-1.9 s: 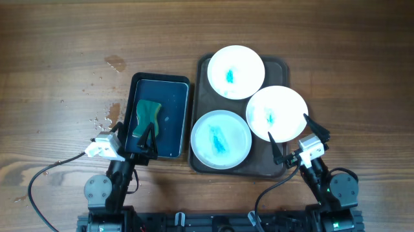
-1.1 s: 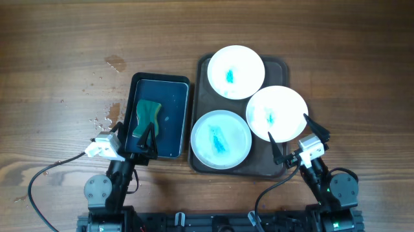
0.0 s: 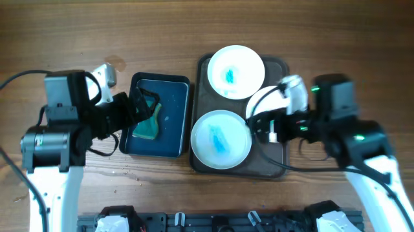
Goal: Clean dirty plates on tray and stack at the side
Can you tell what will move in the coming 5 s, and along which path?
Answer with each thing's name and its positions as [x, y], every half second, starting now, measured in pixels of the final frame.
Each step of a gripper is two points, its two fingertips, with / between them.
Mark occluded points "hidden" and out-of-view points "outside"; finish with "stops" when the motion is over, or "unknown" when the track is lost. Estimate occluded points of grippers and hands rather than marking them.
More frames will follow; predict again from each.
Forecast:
green sponge: [147, 119] [147, 119] [149, 120] [151, 120] [152, 121] [165, 119] [203, 117] [221, 137] [234, 137] [237, 139] [238, 142]
robot's left gripper: [129, 109]/[158, 98] [127, 117]/[154, 106] [142, 128]/[153, 125] [145, 113]/[159, 109] [141, 116]/[157, 111] [151, 126]/[151, 126] [214, 122]/[215, 122] [205, 136]/[205, 136] [241, 140]/[242, 140] [197, 133]/[198, 133] [238, 138]/[238, 138]
robot's right gripper: [248, 125]/[274, 116] [247, 142]/[250, 142] [249, 138]/[249, 138] stops

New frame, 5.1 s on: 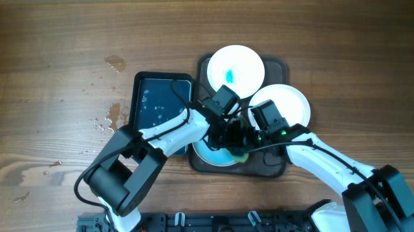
green sponge: [238, 142] [211, 133] [173, 130] [154, 129] stops
pale blue plate: [221, 137] [220, 138] [221, 140] [208, 129] [176, 96] [166, 83] [171, 82] [180, 75] [309, 55] [331, 108] [327, 110]
robot's left gripper: [242, 145]/[242, 145] [200, 142]/[201, 142] [161, 114]/[161, 114] [133, 121]/[155, 110] [94, 122]/[121, 100] stops
robot's right gripper: [250, 139]/[250, 139] [249, 140]/[249, 140] [248, 137]/[248, 137] [247, 122]/[247, 122] [203, 87]/[203, 87] [187, 84]/[187, 84] [188, 83]/[188, 83] [202, 76]/[202, 76] [342, 75]/[342, 75] [350, 128]/[352, 130] [296, 109]/[312, 115]

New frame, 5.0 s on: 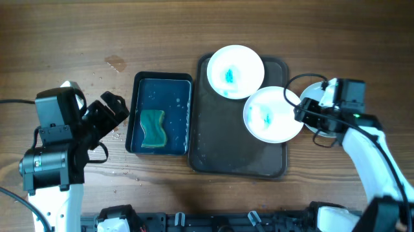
green sponge: [153, 128] [153, 128] [153, 128] [153, 130] [153, 131] [153, 134] [158, 124] [187, 113] [238, 125] [250, 132] [261, 140]
white plate: [274, 115] [272, 124] [244, 144] [244, 144] [244, 144] [244, 144] [244, 144] [246, 141] [250, 133] stops
robot's left gripper: [94, 122]/[122, 100] [94, 122]/[122, 100] [137, 133]/[159, 124] [153, 138]/[158, 136] [153, 124]/[153, 124] [146, 132]/[153, 129] [151, 124]/[152, 124] [189, 107]/[189, 107] [240, 124]/[240, 124] [229, 126]/[229, 126] [267, 141]/[267, 141]
robot's right gripper: [296, 109]/[312, 115] [300, 134]/[301, 134] [276, 129]/[284, 129] [274, 130]/[281, 131] [274, 130]/[281, 131] [273, 140]/[283, 142] [275, 136]/[282, 138] [270, 140]/[274, 141] [277, 141]/[277, 141] stops

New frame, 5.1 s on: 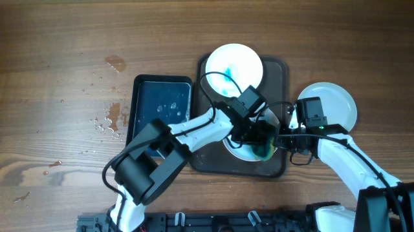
green sponge: [263, 140] [230, 139] [191, 137] [158, 135] stops
white plate: [251, 132] [252, 132] [252, 131] [244, 126] [190, 98] [169, 87] [166, 89] [169, 89] [173, 81] [195, 72] [294, 97]
robot's left gripper: [266, 143]/[266, 143] [223, 126]/[224, 126] [166, 113]/[166, 113] [141, 126]/[158, 118] [99, 121]/[127, 100] stops
robot's right gripper: [278, 140]/[278, 140] [277, 140]/[277, 140] [277, 134]/[278, 134] [282, 129]/[282, 129] [215, 90]/[215, 90] [198, 83]/[198, 83] [189, 89]/[189, 89] [189, 89]/[189, 89] [193, 80]/[193, 80] [215, 75]/[215, 75] [352, 95]/[352, 95]

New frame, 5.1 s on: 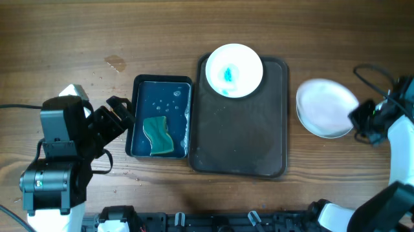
green sponge: [158, 135] [158, 135] [158, 135] [158, 135] [158, 135] [158, 135] [159, 136] [158, 136] [154, 136] [155, 138] [182, 107]
white plate: [234, 71] [234, 71] [234, 73] [236, 95] [240, 126] [238, 131] [238, 131] [238, 131] [238, 131] [238, 131] [233, 129]
robot's left gripper: [99, 123]/[128, 102] [99, 123]/[128, 102] [99, 123]/[128, 102] [99, 123]/[128, 102] [99, 123]/[128, 102] [122, 133]/[151, 117] [165, 144]/[166, 144] [146, 130]/[158, 126] [145, 128]/[162, 124] [156, 140]/[156, 140] [171, 104]/[171, 104]
robot's right gripper: [354, 124]/[354, 124] [302, 86]/[321, 91] [254, 67]/[271, 66] [273, 77]/[273, 77] [269, 136]/[269, 136] [266, 122]/[280, 122] [264, 122]/[280, 123] [264, 123]/[280, 123] [263, 127]/[281, 128] [261, 135]/[273, 136] [260, 131]/[260, 131]

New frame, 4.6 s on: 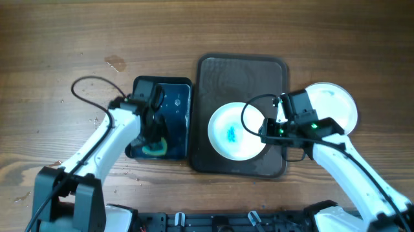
green sponge: [154, 138] [190, 99] [229, 129] [244, 126] [221, 126] [228, 118] [226, 127] [177, 115] [161, 124] [159, 127] [159, 128]
white plate: [238, 131] [232, 129] [232, 129] [233, 125] [229, 125] [234, 121] [230, 125] [228, 126] [231, 133] [197, 110] [162, 86]
robot's left gripper: [155, 138]/[155, 138] [186, 100]/[186, 100] [230, 128]/[230, 128] [232, 118]/[232, 118] [225, 130]/[225, 130] [224, 115]/[224, 115] [240, 133]/[240, 133] [191, 113]/[191, 113] [151, 130]/[162, 126] [90, 115]/[121, 94] [89, 117]/[119, 95]
robot's right gripper: [260, 133]/[273, 134] [259, 131]/[260, 131] [259, 131]/[259, 131] [259, 132]/[259, 132] [257, 132]/[257, 132] [259, 131]/[260, 131] [257, 132]/[257, 132] [256, 132]/[256, 132] [257, 133]/[257, 133] [233, 105]/[234, 105] [196, 77]/[196, 77]

